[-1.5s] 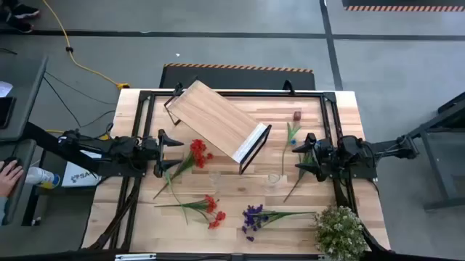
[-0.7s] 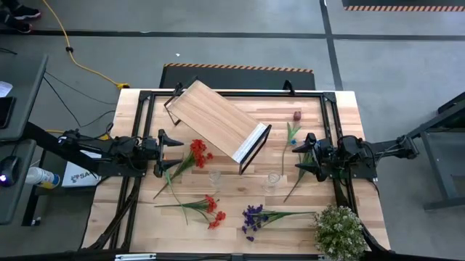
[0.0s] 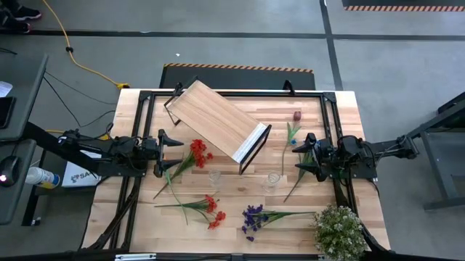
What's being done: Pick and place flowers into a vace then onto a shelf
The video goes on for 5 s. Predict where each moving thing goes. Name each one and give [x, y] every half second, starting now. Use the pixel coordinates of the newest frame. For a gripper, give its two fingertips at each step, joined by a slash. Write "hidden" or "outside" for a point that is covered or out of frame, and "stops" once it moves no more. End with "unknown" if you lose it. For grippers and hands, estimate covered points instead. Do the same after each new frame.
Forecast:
robot's left gripper: [183, 144]/[181, 162] [183, 144]/[181, 162] [183, 145]/[181, 162] [176, 136]/[170, 151] [163, 127]/[151, 142] [158, 126]/[145, 142] [153, 123]/[141, 138] [147, 117]/[135, 132] [149, 119]/[140, 135] [152, 127]/[148, 140] [152, 127]/[148, 140]
robot's right gripper: [296, 164]/[292, 151] [296, 164]/[292, 151] [296, 164]/[292, 151] [300, 160]/[296, 146] [338, 142]/[334, 124] [346, 138]/[340, 120] [349, 115]/[346, 98] [340, 97]/[341, 80] [327, 101]/[332, 89] [315, 124]/[321, 116] [304, 148]/[314, 141]

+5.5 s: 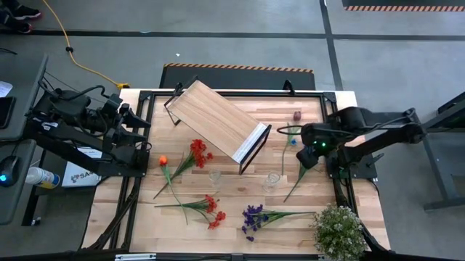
robot's left gripper: [152, 127]/[148, 140] [153, 126]/[148, 141] [151, 128]/[148, 143] [151, 124]/[150, 138] [151, 122]/[150, 137] [151, 119]/[151, 134] stops
robot's right gripper: [304, 163]/[315, 156] [305, 162]/[318, 157] [304, 156]/[319, 155] [299, 171]/[313, 171] [297, 173]/[311, 174] [296, 165]/[310, 167] [295, 165]/[308, 167] [295, 166]/[307, 168] [298, 166]/[305, 167] [301, 167]/[303, 167] [301, 164]/[301, 164]

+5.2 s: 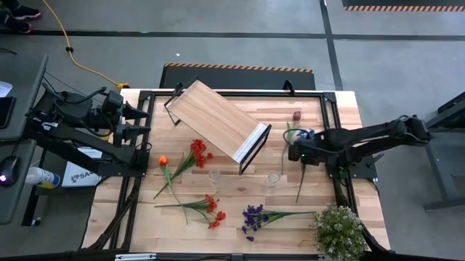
blue flower bunch: [304, 153] [309, 127] [313, 101] [315, 90] [311, 104] [308, 117] [299, 135] [292, 143] [296, 141] [296, 141] [291, 143]
robot's right gripper: [302, 162]/[302, 162] [316, 144]/[317, 144] [314, 113]/[314, 113] [306, 99]/[306, 99] [303, 107]/[303, 107] [298, 129]/[299, 129] [294, 146]/[294, 146] [286, 151]/[287, 151] [294, 145]/[294, 145] [291, 149]/[291, 149] [287, 154]/[287, 153]

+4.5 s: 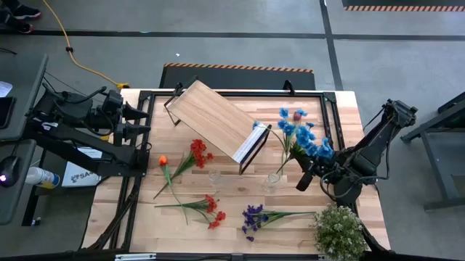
blue flower bunch: [296, 141] [291, 143] [285, 146] [279, 149] [277, 155] [275, 158] [272, 161] [266, 163] [266, 159] stops
robot's right gripper: [291, 149]/[291, 149] [287, 154]/[287, 153] [280, 156]/[280, 156] [277, 159]/[278, 159] [276, 163]/[277, 160] [274, 167]/[277, 163] [273, 175]/[278, 165] [274, 180]/[278, 170] [279, 182]/[282, 171] [290, 174]/[293, 164] [296, 156]/[300, 148]

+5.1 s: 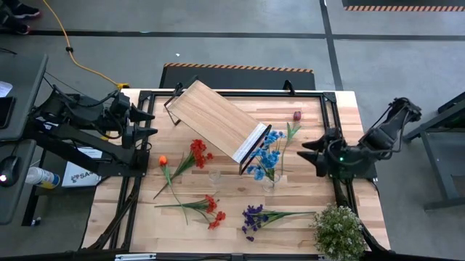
robot's right gripper: [298, 152]/[301, 145] [301, 135]/[304, 128] [310, 113]/[315, 107] [330, 88]/[336, 83] [338, 72]/[347, 65] [327, 78]/[336, 72] [317, 80]/[327, 77] [311, 101]/[322, 100] [311, 114]/[322, 112] [302, 112]/[312, 111] [297, 116]/[307, 116]

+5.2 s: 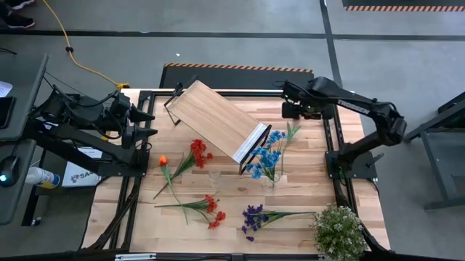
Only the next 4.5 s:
robot's right gripper: [298, 116]/[308, 116] [299, 112]/[308, 112] [292, 116]/[301, 116] [296, 120]/[306, 119] [298, 116]/[307, 115] [299, 127]/[307, 130] [293, 125]/[299, 128] [290, 125]/[297, 128] stops

